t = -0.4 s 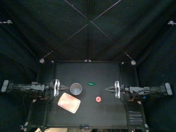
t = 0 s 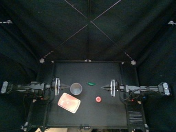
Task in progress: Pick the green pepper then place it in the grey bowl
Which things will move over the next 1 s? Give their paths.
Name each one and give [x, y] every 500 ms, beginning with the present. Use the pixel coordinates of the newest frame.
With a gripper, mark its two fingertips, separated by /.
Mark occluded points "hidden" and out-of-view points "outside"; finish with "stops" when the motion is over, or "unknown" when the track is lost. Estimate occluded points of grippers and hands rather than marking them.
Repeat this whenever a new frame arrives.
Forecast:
right gripper: [101, 87]/[101, 88] [96, 81]/[96, 88] [90, 81]/[89, 88]

